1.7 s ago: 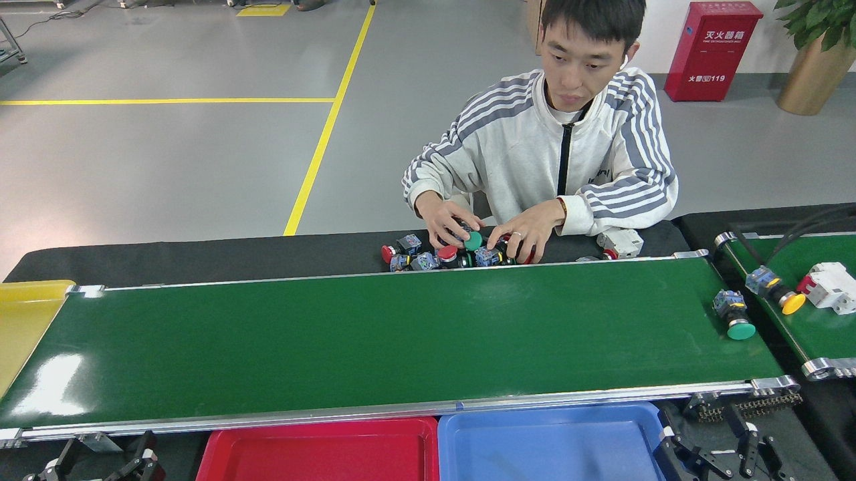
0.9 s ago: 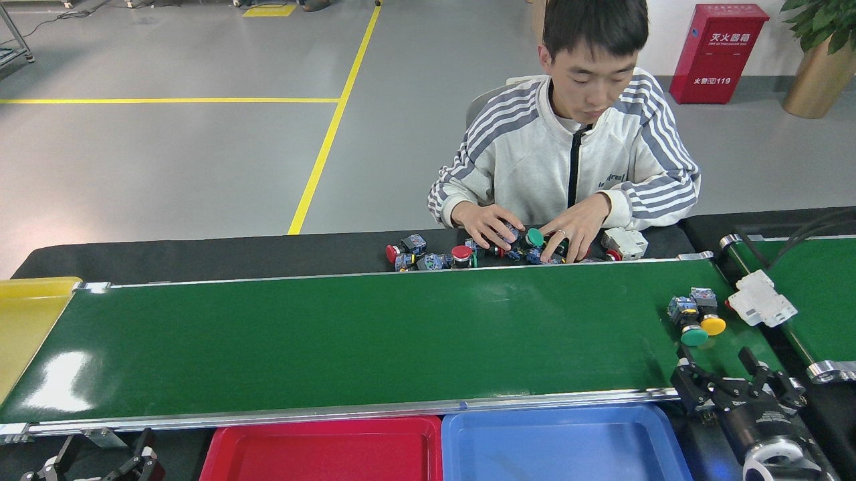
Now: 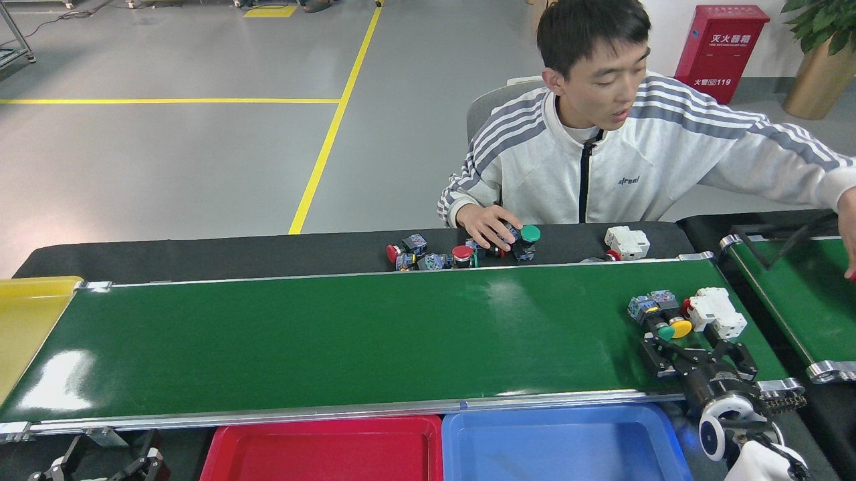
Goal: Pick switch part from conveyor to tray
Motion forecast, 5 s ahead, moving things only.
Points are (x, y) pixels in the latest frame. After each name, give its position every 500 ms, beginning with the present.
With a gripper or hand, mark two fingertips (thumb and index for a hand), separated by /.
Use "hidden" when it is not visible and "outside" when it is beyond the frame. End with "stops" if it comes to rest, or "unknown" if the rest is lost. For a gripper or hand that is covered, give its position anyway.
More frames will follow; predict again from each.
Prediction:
green push-button switch: (649, 317) (626, 307) (552, 316) (447, 397) hidden hidden hidden hidden hidden hidden hidden
yellow push-button switch: (670, 313) (647, 304) (572, 307) (459, 379) (378, 458) (373, 464) stops
white circuit breaker: (714, 313) (681, 300) (653, 302) (629, 305) (606, 307) (581, 309) (557, 311) (528, 309) (505, 300) (570, 384) (627, 453)
red push-button switch: hidden (832, 305) (779, 318) (740, 327) (716, 331) (691, 333) (665, 335) (638, 336) (610, 337) (580, 337) (553, 339)
green push-button switch: hidden (851, 297) (819, 300) (780, 314) (743, 329) (717, 332) (692, 333) (665, 335) (637, 335) (606, 336) (579, 337)
red push-button switch: (500, 243) (500, 243) (563, 219) (598, 206) (851, 298) (836, 302) (785, 318) (732, 331) (698, 333) (669, 333) (643, 334)
red push-button switch: (508, 235) (508, 235) (531, 239) (573, 227) hidden (855, 297) (844, 299) (819, 301) (740, 307) (688, 300) (653, 294)
green push-button switch: (527, 243) (527, 243) (518, 239) (512, 237) (510, 237) (512, 237) (515, 237) (524, 240) (657, 196) (699, 250) (699, 302)
red push-button switch: hidden hidden hidden hidden hidden hidden hidden (837, 288) (794, 299) (808, 306) (805, 318)
green push-button switch: hidden hidden hidden hidden hidden hidden hidden (606, 239) hidden hidden (850, 300)
red push-button switch: (486, 247) (486, 247) (486, 247) (489, 247) (493, 247) (494, 248) (496, 249) (508, 248) (646, 207) hidden hidden
hand on the left: (520, 226)/(514, 240) (520, 226)/(514, 240) (552, 234)/(541, 243) (591, 228)/(591, 227) outside (827, 237)/(855, 228) (660, 223)/(670, 224) (524, 227)/(510, 235) (654, 214)/(663, 206) (662, 173)/(675, 184) (589, 178)/(580, 202)
hand on the right: (849, 274)/(855, 278) (657, 169)/(649, 188) (613, 184)/(604, 203) (720, 198)/(717, 209) (838, 185)/(846, 190) (798, 165)/(808, 171) (681, 208)/(698, 216) (597, 243)/(604, 250) (800, 210)/(800, 219) (751, 192)/(746, 208) (652, 207)/(653, 223)
robot's left gripper: (86, 441)/(155, 435) (88, 441)/(156, 435) (89, 441)/(157, 435) (90, 441)/(158, 436) (75, 437)/(145, 430) (76, 434)/(146, 428) (83, 420)/(152, 415) stops
robot's right gripper: (707, 329)/(652, 327) (657, 305)/(617, 307) (618, 296)/(600, 300) (442, 358)/(414, 416) (517, 358)/(482, 398) (697, 409)/(639, 406) (598, 325)/(546, 332) (560, 306)/(510, 313) (507, 300)/(499, 302) (589, 386)/(577, 397) (654, 398)/(605, 414)

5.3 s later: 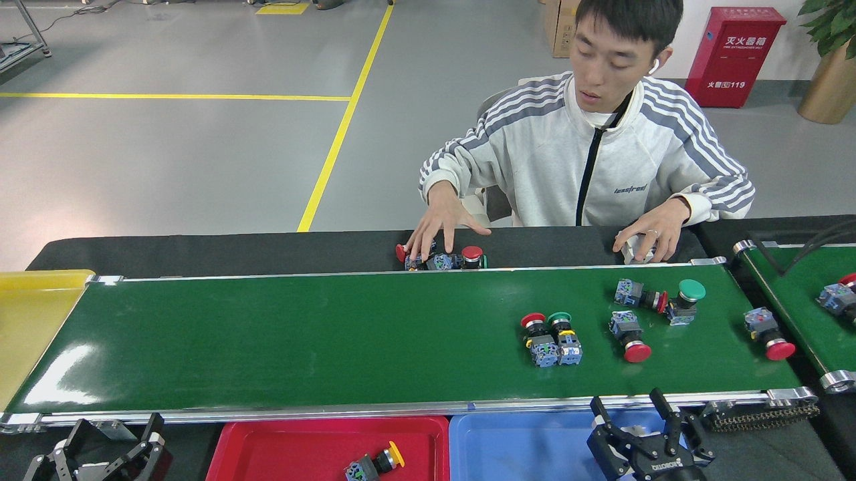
white circuit breaker: (638, 247) (639, 247) (650, 239) (774, 247) (843, 287) (820, 293) (798, 295) (769, 302) (734, 308) (703, 311) (681, 315)
red push-button switch: (540, 339) (512, 341) (480, 341) (433, 354) (374, 427) hidden hidden hidden hidden hidden hidden
green push-button switch: (566, 338) (536, 339) (504, 338) (451, 341) (379, 400) (321, 443) (302, 445) stops
red push-button switch: (630, 335) (602, 337) (572, 337) (546, 338) (517, 339) (487, 340) (455, 341) (426, 341) (394, 341) (355, 342) (344, 377)
red push-button switch: (642, 295) (615, 296) (588, 297) (564, 299) (537, 299) (508, 300) (479, 300) (451, 300) (423, 301) (392, 303) (369, 304)
green push-button switch: (685, 302) (658, 303) (629, 306) (604, 307) (576, 307) (546, 307) (516, 307) (486, 307) (457, 308) (426, 309) (401, 310)
red push-button switch: (769, 333) (722, 334) (690, 335) (664, 336) (636, 337) (605, 338) (574, 337) (545, 337) (521, 346) (502, 367) (439, 426)
green push-button switch: (843, 305) (812, 308) (733, 325) (700, 328) (672, 329) (641, 329) (610, 329) (581, 329) (552, 329) (521, 329) (497, 331)
red push-button switch: (855, 290) (830, 297) (768, 313) (725, 323) (698, 324) (667, 324) (637, 323) (608, 323) (579, 323) (547, 323) (524, 326)
green push-button switch: (456, 262) (514, 261) (529, 256) (531, 253) (545, 242) hidden hidden (824, 310) (784, 314) (744, 326) (722, 332)
yellow push-button switch: (425, 262) (485, 260) (509, 259) (517, 257) (531, 241) hidden hidden hidden hidden (825, 305) (792, 314)
green push-button switch: hidden hidden hidden hidden (554, 243) (566, 244) (578, 244) hidden (823, 256) (797, 260) (787, 272)
red push-button switch: (472, 258) (533, 259) (552, 259) (556, 259) (562, 261) (570, 263) (573, 263) (571, 263) (564, 260) (550, 256) (674, 199)
red push-button switch: (416, 247) (416, 247) (416, 247) (416, 247) (416, 247) (415, 247) (413, 247) (412, 247) (434, 247) (483, 247) (527, 244)
hand on the left: (488, 232)/(448, 251) (525, 248)/(506, 257) (534, 253)/(511, 265) (541, 260)/(518, 265) (547, 234)/(527, 242) (693, 234)/(696, 240) (747, 208)/(753, 219) (555, 197)/(540, 215) (460, 247)/(438, 261) (494, 251)/(472, 261) (538, 244)/(522, 256)
hand on the right: (615, 249)/(638, 259) (616, 246)/(639, 257) (633, 236)/(655, 251) (767, 222)/(781, 232) (704, 225)/(706, 236) (560, 224)/(564, 240) (633, 215)/(645, 227) (728, 191)/(743, 203) (686, 207)/(691, 217) (563, 242)/(555, 247) (663, 192)/(670, 193)
robot's left gripper: (90, 423)/(158, 419) (92, 423)/(159, 419) (92, 423)/(159, 419) (92, 424)/(159, 420) (92, 424)/(159, 420) (95, 421)/(162, 418) (255, 382)/(311, 394) (385, 350)/(441, 368) (362, 348)/(416, 361) (339, 337)/(369, 340) (353, 363)/(356, 364)
robot's right gripper: (651, 393)/(597, 400) (555, 355)/(502, 368) (517, 344)/(467, 360) (463, 322)/(462, 322) (395, 400)/(350, 452) (559, 383)/(503, 402) (658, 383)/(596, 381) (558, 336)/(506, 339) (527, 333)/(520, 334) (508, 361)/(502, 365) (438, 423)/(433, 431)

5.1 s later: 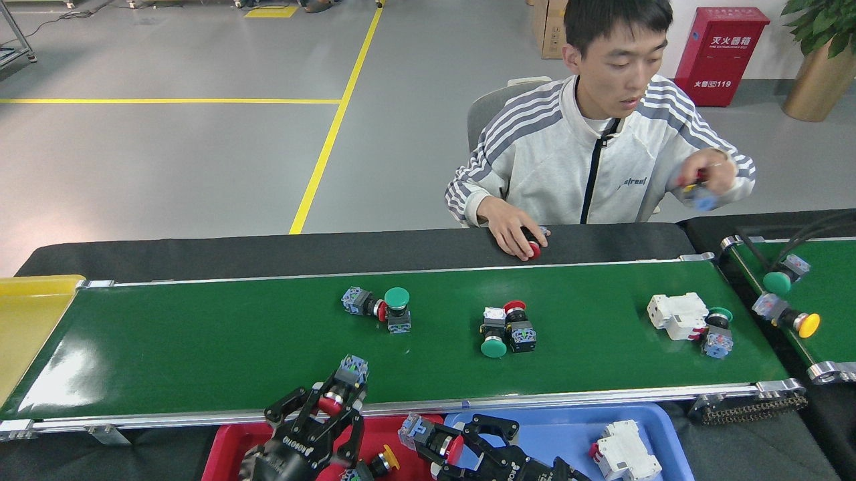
yellow push-button switch: (369, 468) (365, 458) (365, 458) (364, 458) (362, 458) stops
white circuit breaker: (678, 315) (662, 321) (639, 322) (604, 322) (577, 321) (551, 320) (535, 314) (491, 336) (511, 475) (517, 478) (520, 478)
red push-button switch: (342, 383) (318, 472) (321, 480) stops
red push-button switch: (365, 305) (346, 303) (322, 303) (288, 305) (263, 306) (237, 307) (213, 309) (178, 307) (149, 311) (133, 308) (112, 306)
green push-button switch: (397, 310) (378, 310) (353, 311) (317, 313) (290, 314) (264, 315) (237, 317) (198, 313) (165, 321) (169, 333) (232, 385)
green push-button switch: (494, 331) (473, 334) (448, 335) (412, 337) (385, 337) (357, 337) (331, 339) (299, 341) (261, 344) (236, 348) (221, 350)
red push-button switch: (520, 326) (501, 327) (476, 329) (439, 330) (412, 330) (386, 330) (359, 333) (329, 333) (291, 337) (268, 339) (258, 336)
green push-button switch: (718, 333) (702, 339) (678, 342) (641, 342) (614, 341) (601, 330) (578, 323) (549, 321) (512, 321) (486, 324) (463, 325)
yellow push-button switch: (786, 315) (755, 342) (731, 345) (694, 343) (667, 342) (640, 342) (612, 343) (580, 343) (542, 343) (515, 345) (492, 347)
green push-button switch: (785, 274) (778, 292) (751, 310) (716, 309) (688, 309) (661, 307) (636, 309) (607, 309) (571, 308) (545, 310) (525, 312)
red push-button switch: (697, 188) (833, 291) (815, 293) (787, 301) (734, 297) (709, 297) (685, 298) (656, 298) (619, 297) (595, 298) (575, 300)
red push-button switch: (534, 243) (572, 243) (787, 194) (847, 280) (820, 282) (799, 290) (750, 319) (707, 322) (668, 319) (643, 322) (622, 324)
hand on the left: (546, 243)/(531, 255) (587, 241)/(580, 254) (784, 200)/(803, 190) (679, 166)/(685, 175) (663, 191)/(671, 199) (663, 191)/(671, 199) (662, 192)/(670, 200) (659, 191)/(667, 199) stops
hand on the right: (683, 182)/(694, 183) (835, 224)/(849, 214) (626, 223)/(634, 231) (638, 218)/(633, 227) (631, 219)/(625, 230) (631, 219)/(625, 230) (630, 219)/(623, 230) stops
robot's left gripper: (350, 382)/(353, 383) (283, 430)/(330, 464) (116, 426)/(183, 421) (176, 371)/(236, 372) (231, 342)/(285, 349) (230, 332)/(283, 333) (213, 320)/(266, 316) (167, 320)/(221, 310) (163, 319)/(181, 314) (166, 327)/(179, 325) (237, 366)/(274, 376)
robot's right gripper: (433, 429)/(426, 439) (427, 426)/outside (604, 393)/(553, 406) (642, 376)/(583, 374) (597, 348)/(542, 348) (585, 332)/(532, 332) (548, 322)/(536, 323) (511, 354)/(498, 359) (572, 441)/(521, 473) (658, 420)/(594, 422) (619, 384)/(559, 392)

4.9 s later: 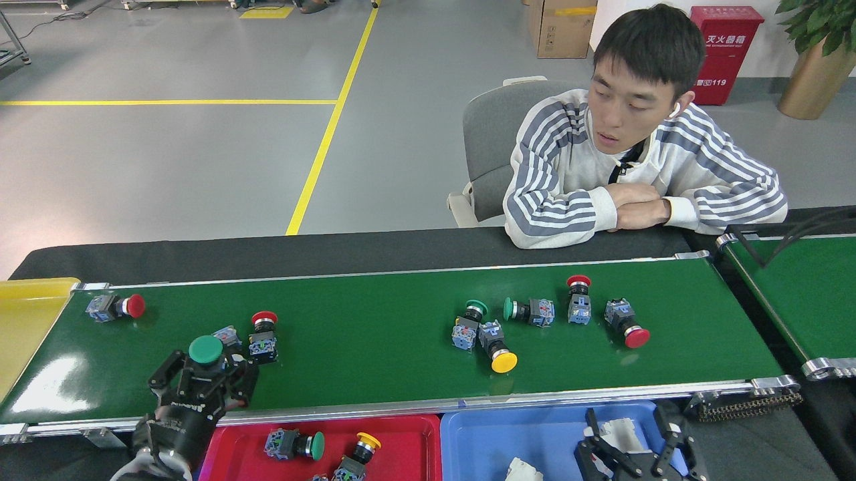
yellow push-button switch: (356, 460) (361, 459) (365, 458) (365, 457) (357, 454) (354, 454) (354, 454) (358, 454) (374, 451) stops
white circuit breaker: (622, 448) (629, 452) (634, 454) (634, 454) (634, 454) (631, 452) (630, 451) (633, 454) (640, 459) (638, 457) (633, 455)
green push-button switch: (294, 444) (300, 442) (304, 441) (305, 440) (305, 440) (302, 440) (302, 439) (306, 437) (320, 432) (317, 432) (312, 435)
red push-button switch: (116, 307) (99, 304) (79, 302) (38, 308) (23, 317) (17, 321) (15, 321) (24, 316) (41, 307) (33, 311) (21, 318)
green push-button switch: (206, 358) (289, 447) (300, 467) (302, 476) (302, 476) (301, 476) (300, 475) (304, 473) (309, 472) (302, 475) (296, 478)
green push-button switch: (225, 350) (209, 349) (187, 347) (159, 346) (133, 347) (110, 339) (124, 329) (200, 330) (289, 421) (300, 444) (293, 447)
red push-button switch: (263, 337) (242, 335) (221, 334) (194, 332) (171, 329) (136, 326) (149, 318) (228, 326) (327, 429) (343, 453) (340, 454)
green push-button switch: (468, 325) (448, 326) (426, 327) (398, 327) (373, 327) (336, 329) (311, 330) (288, 329) (275, 324) (241, 328) (204, 332)
yellow push-button switch: (498, 346) (475, 349) (453, 350) (433, 362) (412, 448) (412, 453) (413, 453) (417, 452) (424, 453) (420, 454) (417, 454)
green push-button switch: (530, 311) (510, 314) (489, 315) (462, 315) (435, 315) (400, 315) (375, 317) (354, 317) (341, 315) (306, 317) (271, 320)
red push-button switch: (579, 299) (561, 303) (540, 305) (513, 305) (488, 306) (452, 306) (428, 306) (406, 306) (393, 306) (360, 308) (325, 310)
red push-button switch: (626, 323) (607, 327) (587, 330) (558, 330) (530, 330) (494, 330) (468, 331) (446, 331) (434, 329) (402, 370) (386, 430)
hand on the left: (651, 188)/(659, 196) (661, 189)/(669, 197) (669, 193)/(677, 201) (671, 194)/(679, 202) (671, 194)/(679, 202) (663, 192)/(671, 200) (662, 191)/(670, 200) (670, 193)/(678, 201) (684, 197)/(692, 205) (679, 195)/(687, 203) (670, 192)/(678, 200)
hand on the right: (622, 216)/(615, 227) (630, 218)/(623, 229) (637, 221)/(630, 231) (638, 222)/(631, 232) (638, 222)/(631, 232) (633, 220)/(626, 231) (631, 220)/(625, 230) (637, 221)/(630, 232) (652, 225)/(645, 236) (647, 224)/(640, 234) (637, 221)/(631, 232)
robot's left gripper: (222, 341)/(239, 344) (266, 419)/(321, 441) (153, 422)/(219, 419) (132, 379)/(194, 374) (118, 353)/(176, 345) (109, 347)/(165, 335) (126, 327)/(143, 323) (188, 315)/(206, 317) (290, 427)/(334, 466) (160, 413)/(221, 424) (95, 404)/(158, 410)
robot's right gripper: (655, 407)/(592, 410) (521, 362)/(468, 380) (458, 333)/(445, 337) (431, 357)/(426, 360) (405, 410)/(358, 459) (648, 405)/(588, 405) (572, 356)/(516, 369) (473, 332)/(422, 352) (435, 325)/(431, 327) (408, 344)/(404, 347) (373, 409)/(332, 466)

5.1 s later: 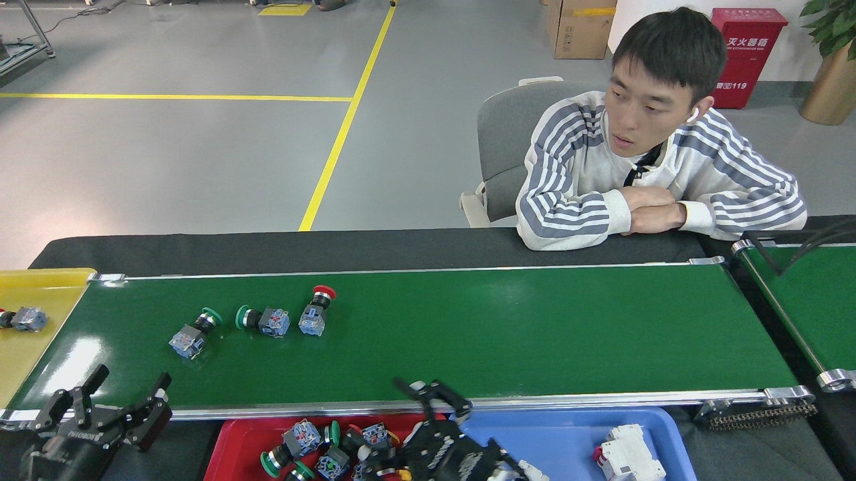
green push-button switch: (195, 333) (158, 340) (148, 346) (215, 382) (289, 463) stops
green push-button switch: (262, 321) (227, 326) (210, 334) (249, 360) (254, 377) (227, 378) (196, 379) (162, 381) (139, 383) (187, 413) (249, 451)
red push-button switch: (317, 310) (282, 315) (254, 318) (237, 324) (211, 332) (186, 333) (159, 334) (129, 337) (102, 338) (74, 339) (46, 338)
red push-button switch: (384, 445) (389, 462) stops
robot's left gripper: (108, 373)/(166, 380) (120, 349)/(173, 354) (153, 341)/(161, 341) (211, 383)/(220, 387) (255, 450)/outside (107, 457)/(177, 451) (141, 400)/(205, 394) (144, 383)/(204, 375) (125, 367)/(150, 363) (155, 380)/(167, 379) (247, 445)/(297, 469)
robot's right gripper: (392, 385)/(348, 438) (709, 388)/(646, 384) (745, 415)/(680, 409) (749, 426)/(683, 422) (743, 425)/(677, 422) (743, 424)/(677, 421) (742, 422)/(677, 419) (742, 421)/(676, 419) (737, 418)/(672, 417) stops

